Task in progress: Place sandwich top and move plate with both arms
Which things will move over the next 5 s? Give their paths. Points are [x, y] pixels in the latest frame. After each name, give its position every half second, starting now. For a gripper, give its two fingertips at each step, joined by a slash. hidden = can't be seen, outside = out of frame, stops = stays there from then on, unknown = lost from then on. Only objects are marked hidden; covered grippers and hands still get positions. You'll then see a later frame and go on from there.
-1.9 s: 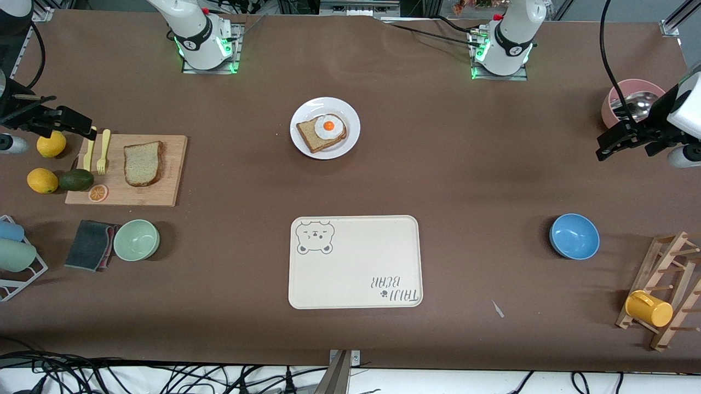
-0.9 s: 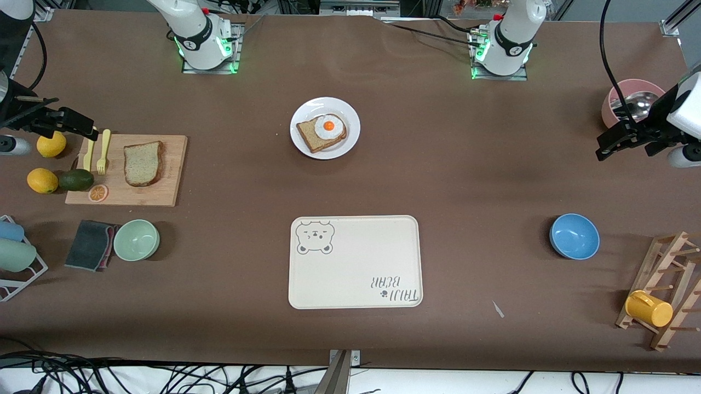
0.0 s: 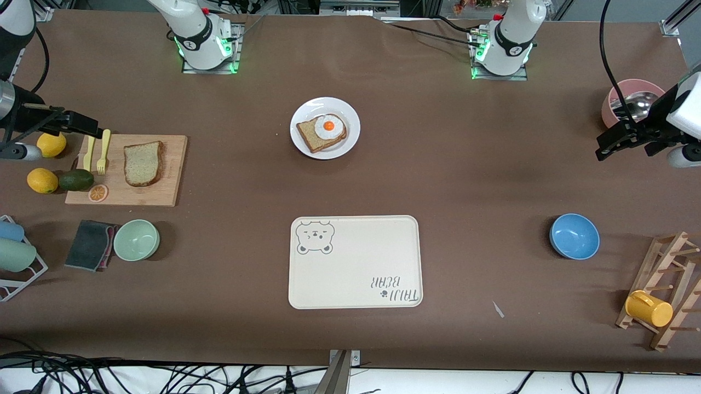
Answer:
robot's right gripper: [60, 131]/[99, 134] [55, 139]/[96, 142] [58, 140]/[98, 143] [81, 150]/[119, 152] [113, 161]/[147, 159] [128, 165]/[157, 163] [141, 169]/[165, 167] [141, 166]/[160, 165] [145, 166]/[160, 165] [151, 165]/[155, 165] [152, 166]/[154, 166]

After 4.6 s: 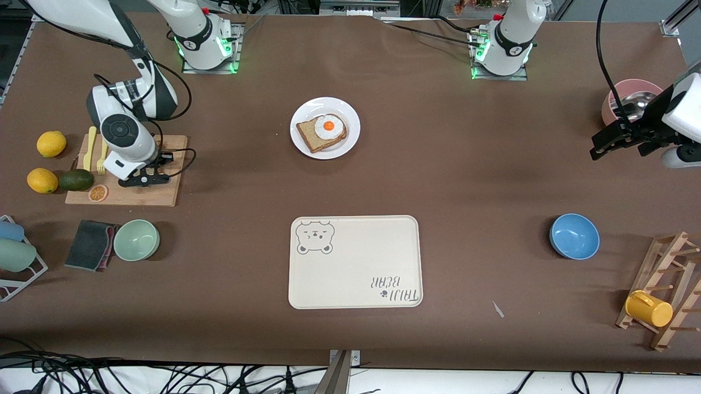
plain bread slice: [142, 163] [142, 163] hidden hidden hidden hidden [318, 121] stops
robot's left gripper: [593, 155]/[638, 151] [594, 148]/[638, 144] [594, 147]/[639, 143] [594, 148]/[638, 142] [594, 150]/[638, 144] [594, 151]/[638, 145] [595, 151]/[638, 145] [594, 151]/[638, 145] [594, 152]/[637, 146] [593, 153]/[636, 147] [594, 173]/[637, 168]
robot's right gripper: [151, 165]/[155, 165] [151, 166]/[154, 166] [142, 171]/[144, 171] [178, 168]/[180, 168] [250, 149]/[252, 150] [304, 124]/[306, 125] [325, 124]/[326, 125] [328, 122]/[330, 123] [321, 120]/[335, 127] [314, 126]/[341, 138] [246, 157]/[279, 165]

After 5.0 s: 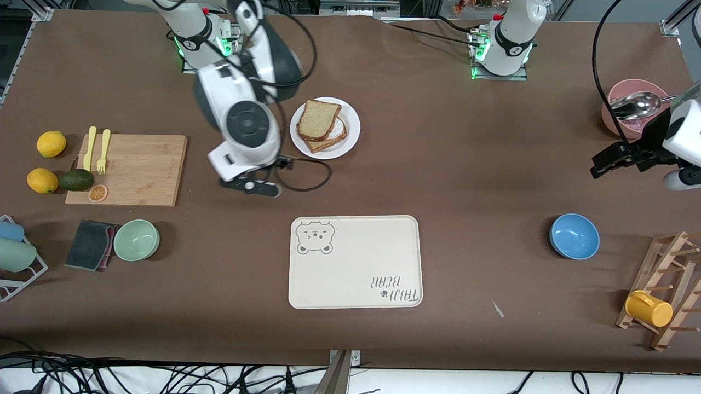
robot's left gripper: [594, 173]/[637, 167] [581, 185]/[622, 180] [563, 196]/[601, 191] [541, 193]/[577, 190] [503, 182]/[532, 179] [457, 170]/[481, 168] [423, 154]/[441, 158] [406, 146]/[420, 154] [381, 132]/[394, 141] [354, 122]/[370, 131] [342, 124]/[359, 131]
robot's right gripper: [247, 157]/[281, 165] [172, 174]/[210, 173] [135, 180]/[172, 176] [94, 170]/[131, 167] [47, 133]/[89, 133] [47, 132]/[89, 132] [50, 136]/[91, 136] [50, 136]/[91, 137] [52, 135]/[93, 136] stops

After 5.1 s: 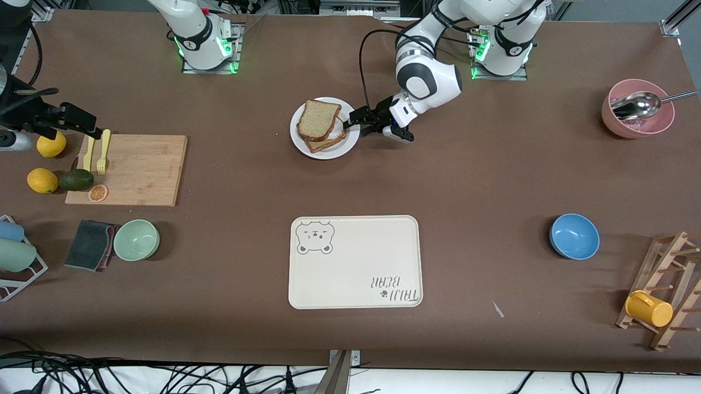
plain bread slice: [319, 119] [319, 119] [318, 119] [318, 119] [318, 119] [316, 121] [314, 124] [314, 129] [314, 137] [313, 146] [318, 174]
round white plate: [325, 128] [325, 128] [325, 128] [325, 128] [324, 128] [322, 129] [321, 131] [322, 136] [321, 144] [321, 152] [327, 181]
bread slice with fried egg: [322, 132] [322, 132] [322, 132] [321, 132] [321, 132] [319, 133] [318, 136] [319, 142] [319, 150] [319, 159] [324, 188]
robot's left gripper: [344, 127]/[361, 133] [345, 128]/[361, 133] [345, 127]/[357, 131] [347, 127]/[355, 131] [349, 129]/[353, 130] [349, 129]/[351, 130] [347, 130]/[348, 130] [349, 135]/[350, 136] [348, 141]/[349, 142] [350, 149]/[351, 150] [353, 170]/[354, 170]

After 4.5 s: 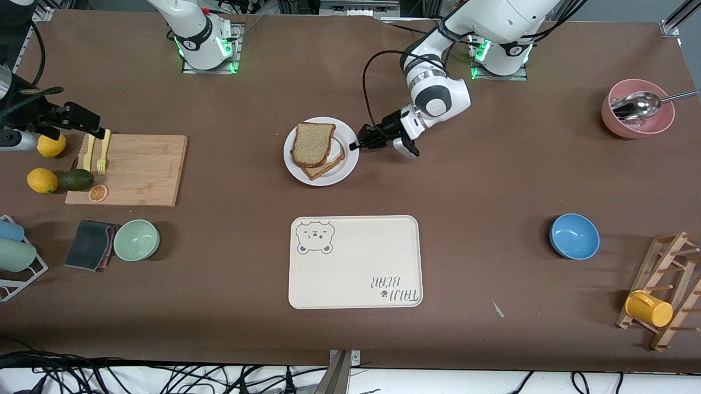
plain bread slice: [313, 144] [318, 173] [324, 203] [334, 234] [335, 240] [336, 244] stops
round white plate: [321, 151] [327, 180] [334, 209] [345, 240] [344, 245] [345, 248] stops
bread slice with fried egg: [319, 158] [324, 187] [330, 217] [341, 248] [341, 253] [342, 256] stops
robot's left gripper: [350, 149]/[351, 149] [353, 169]/[354, 169] [364, 203]/[364, 203] [373, 231]/[374, 231] [373, 237]/[374, 237] [375, 241]/[375, 241] [375, 244]/[379, 245] [378, 248]/[385, 248] [384, 255]/[392, 253] [403, 256]/[412, 252] [454, 250]/[473, 246]

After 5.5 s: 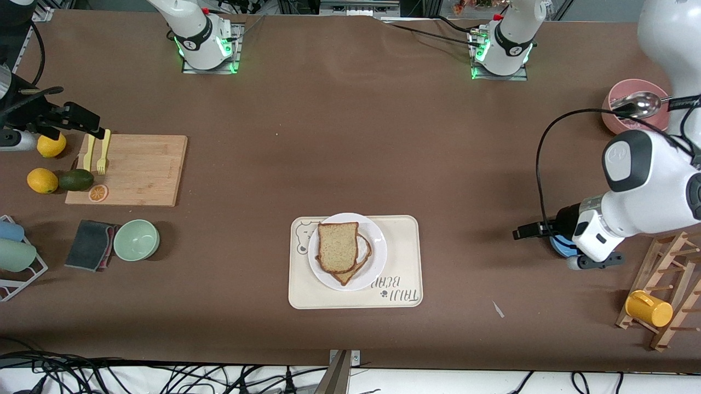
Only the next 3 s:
robot's left gripper: [515, 235]/[543, 233] [572, 213]/[606, 208] [595, 193]/[633, 189] [597, 178]/[639, 173] [601, 159]/[645, 155] [596, 155]/[639, 151] [589, 153]/[632, 151]

